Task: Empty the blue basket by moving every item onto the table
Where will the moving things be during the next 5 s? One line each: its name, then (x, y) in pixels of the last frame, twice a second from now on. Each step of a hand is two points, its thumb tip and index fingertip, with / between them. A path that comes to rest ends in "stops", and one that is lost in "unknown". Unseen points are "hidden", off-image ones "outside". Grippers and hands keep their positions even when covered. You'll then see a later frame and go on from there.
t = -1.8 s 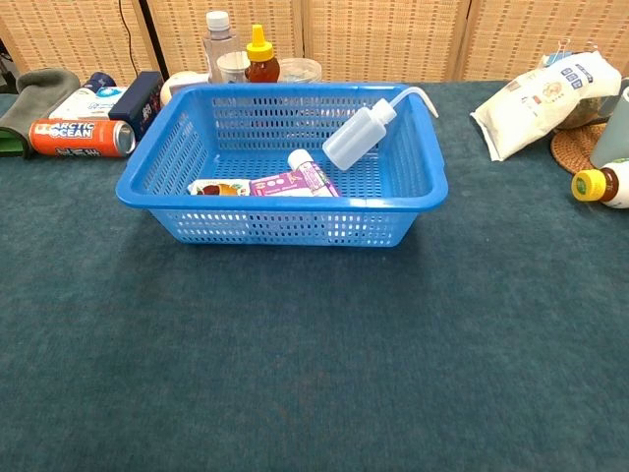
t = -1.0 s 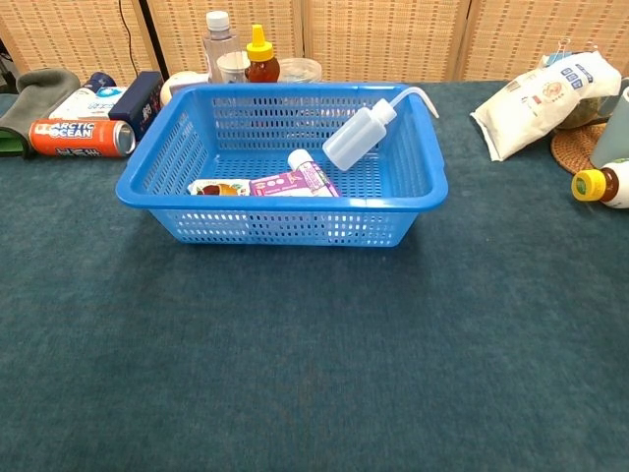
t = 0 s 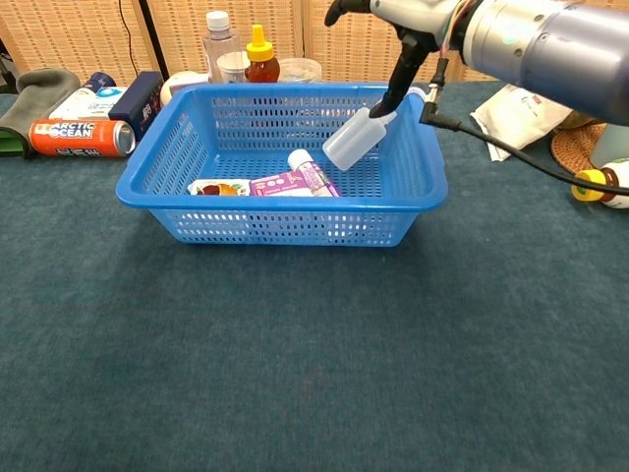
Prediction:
translucent squeeze bottle: (360, 135) (360, 135) (356, 137) (354, 138) (359, 115) (410, 55) (521, 106) (540, 172) stops
left robot hand: outside outside outside outside outside outside outside outside outside (77, 104)/(128, 0) (146, 127)/(229, 37)
right robot hand: (371, 115)/(328, 24) (366, 147)/(326, 80) (371, 159)/(336, 104) (372, 165)/(344, 121) (370, 134)/(355, 93) (419, 77)/(405, 31) (535, 102)/(530, 50) (570, 95)/(599, 16) outside outside outside

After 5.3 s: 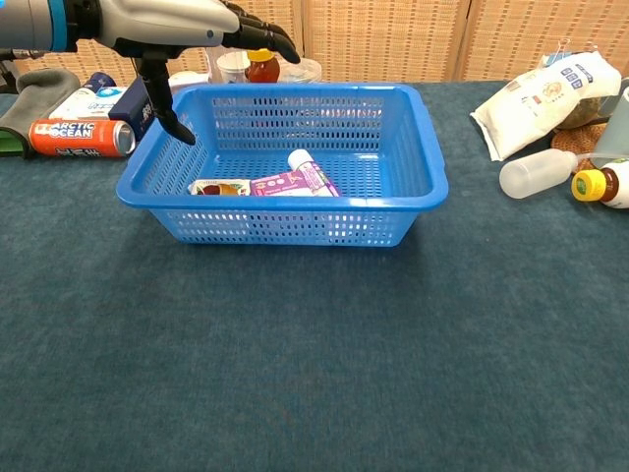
purple box: (283, 196) (283, 196) (283, 196) (283, 196) (288, 194) (294, 183) (287, 141) (226, 70) (111, 67) (64, 147) (81, 191)
purple tube with white cap: (316, 180) (316, 180) (316, 180) (316, 180) (316, 181) (325, 181) (336, 178) stops
left robot hand: (193, 142)/(297, 61) (214, 171)/(319, 108) (247, 193)/(347, 143) (248, 202)/(354, 163) (253, 206)/(347, 173) (262, 195)/(326, 172) (260, 156)/(312, 120) (201, 86)/(247, 40) (87, 85)/(126, 35) (39, 138)/(77, 76) (97, 131)/(152, 41)

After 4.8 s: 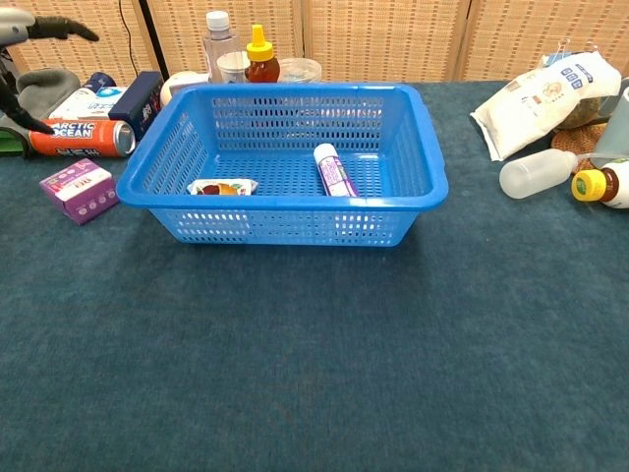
purple tube with white cap: (336, 178) (336, 178) (336, 178) (336, 178) (336, 178) (326, 183) (336, 169) (288, 93) (47, 53) (71, 167) (72, 158)
left robot hand: (52, 132)/(97, 39) (185, 130)/(262, 44) (277, 166)/(368, 97) (292, 183)/(379, 129) (296, 201)/(370, 167) (304, 201)/(341, 189) (317, 178)/(335, 158) (270, 103)/(289, 77) (41, 71)/(54, 35) (27, 151)/(71, 92) (76, 124)/(133, 23)

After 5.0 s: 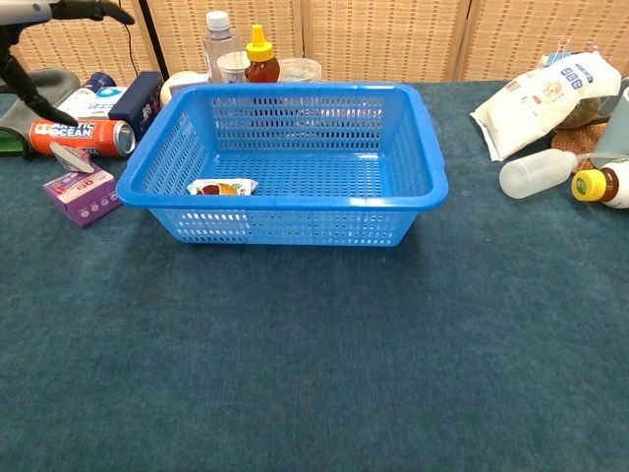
white snack packet: (220, 202) (220, 202) (220, 202) (220, 202) (222, 200) (229, 191) (229, 191) (229, 191) (234, 189) stops
left robot hand: (76, 124)/(133, 23) (175, 150)/(251, 72) (214, 184)/(301, 126) (214, 197)/(301, 153) (225, 201)/(310, 163) (259, 176)/(333, 116) (220, 189)/(302, 137) (215, 194)/(297, 144) (258, 187)/(333, 133) (265, 180)/(342, 122) (229, 193)/(311, 144)

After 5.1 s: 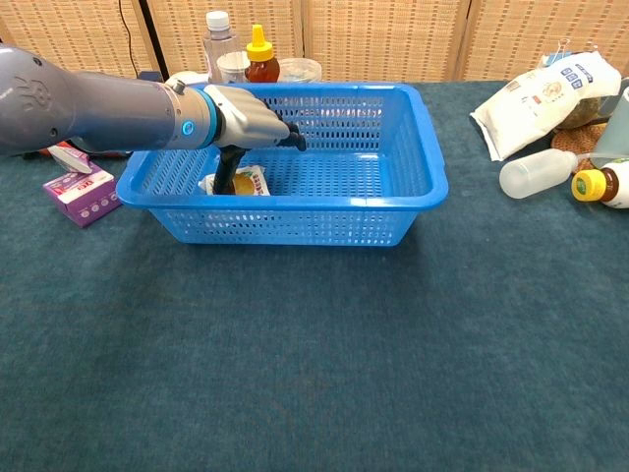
purple tube with white cap: (70, 158) (70, 158) (70, 158) (70, 158) (70, 158) (70, 158) (70, 158) (70, 158) (70, 158) (58, 167) (51, 171)
white snack packet: (236, 188) (255, 179) (255, 179) (256, 179) (260, 177) (264, 165) (266, 113) (179, 70) (78, 115) (60, 207) (69, 245)
left robot hand: (220, 197)/(303, 149) (270, 182)/(341, 125) (218, 192)/(292, 135) (208, 199)/(281, 150) (220, 193)/(279, 155) (231, 175)/(275, 145) (233, 124)/(276, 88) (147, 84)/(189, 43) (45, 133)/(89, 88) (26, 209)/(82, 146) (32, 151)/(68, 63)

